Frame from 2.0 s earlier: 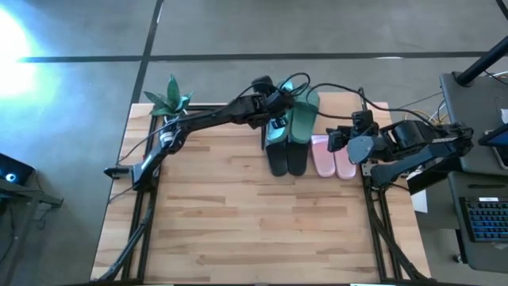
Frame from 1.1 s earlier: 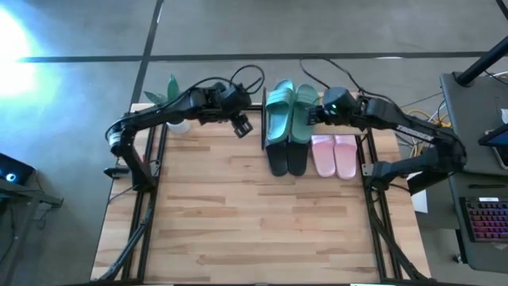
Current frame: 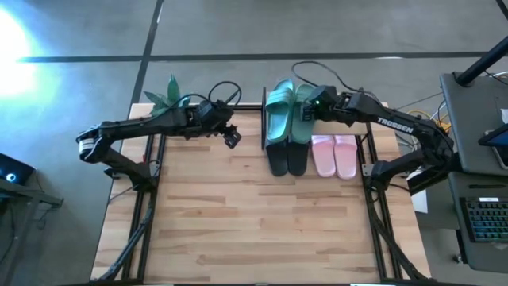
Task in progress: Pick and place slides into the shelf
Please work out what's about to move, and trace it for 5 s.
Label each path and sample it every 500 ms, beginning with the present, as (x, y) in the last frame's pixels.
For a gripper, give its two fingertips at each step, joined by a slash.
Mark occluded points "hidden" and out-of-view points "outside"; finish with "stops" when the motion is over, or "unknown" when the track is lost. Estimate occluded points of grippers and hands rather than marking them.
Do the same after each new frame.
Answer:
robot's left gripper: (228, 118)/(236, 125) (229, 117)/(236, 125) (229, 119)/(237, 126) (230, 118)/(237, 126) (230, 119)/(237, 126) (230, 119)/(237, 126) (233, 122)/(239, 130) (235, 130)/(241, 139) (234, 135)/(238, 144) (233, 136)/(238, 145) (256, 157)/(257, 167)
robot's right gripper: (317, 111)/(317, 111) (310, 119)/(310, 119) (316, 112)/(316, 112) (331, 113)/(332, 113) (325, 114)/(325, 114) (339, 113)/(339, 113) (327, 151)/(328, 151) (306, 180)/(306, 180) (290, 191)/(291, 190) (279, 179)/(279, 179) (297, 179)/(298, 179)

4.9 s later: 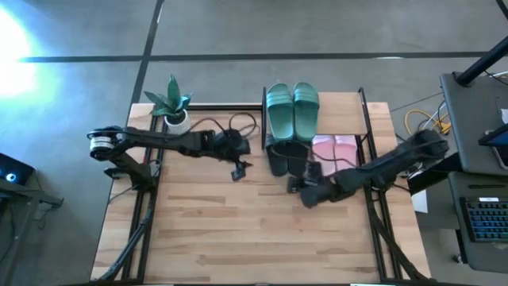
black slide: (276, 151) (276, 151) (276, 146) (276, 140) stops
black slide: (298, 151) (298, 151) (298, 151) (298, 151) (298, 151) (298, 151) (298, 142) (297, 135) stops
pink slide: (322, 153) (322, 153) (322, 153) (322, 153) (322, 153) (322, 153) (322, 148) (321, 144) stops
pink slide: (345, 154) (345, 154) (345, 154) (345, 154) (345, 154) (345, 154) (345, 154) (345, 154) (345, 152) (344, 146) (342, 139)
robot's left gripper: (250, 152)/(252, 162) (271, 182)/(272, 189) (283, 178)/(283, 179) (279, 155)/(279, 155) (278, 176)/(278, 177) (257, 174)/(257, 174) (248, 169)/(248, 169) stops
robot's right gripper: (289, 180)/(290, 180) (321, 177)/(322, 177) (327, 179)/(327, 179) (330, 177)/(330, 177) (323, 190)/(323, 190) (299, 187)/(299, 187) (298, 163)/(298, 163) (285, 176)/(285, 176) (330, 183)/(330, 183) (342, 182)/(342, 182) (342, 162)/(342, 162)

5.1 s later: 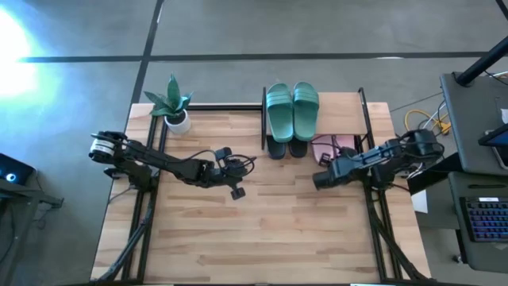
robot's left gripper: (248, 170)/(248, 170) (248, 170)/(249, 170) (248, 170)/(248, 170) (249, 172)/(249, 173) (265, 138)/(265, 138) (238, 154)/(238, 154) (214, 154)/(214, 154) (199, 162)/(199, 162) (195, 167)/(195, 167) (197, 167)/(197, 167) (200, 168)/(200, 168)
robot's right gripper: (342, 160)/(342, 160) (329, 164)/(329, 164) (320, 158)/(320, 158) (308, 168)/(309, 168) (329, 139)/(329, 139) (330, 152)/(330, 152) (349, 155)/(349, 155) (347, 169)/(347, 169) (338, 177)/(338, 177) (330, 175)/(330, 175) (327, 177)/(327, 177)

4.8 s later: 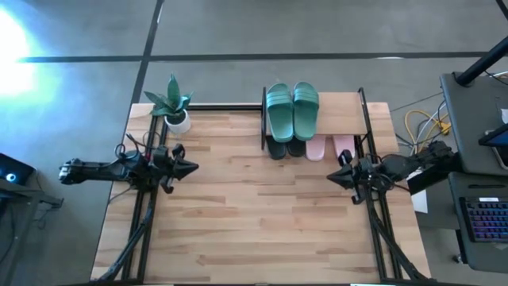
robot's right gripper: (327, 177)/(327, 177) (327, 177)/(327, 177) (325, 157)/(325, 157) (342, 202)/(342, 202) (324, 178)/(324, 178) (323, 174)/(323, 174) stops

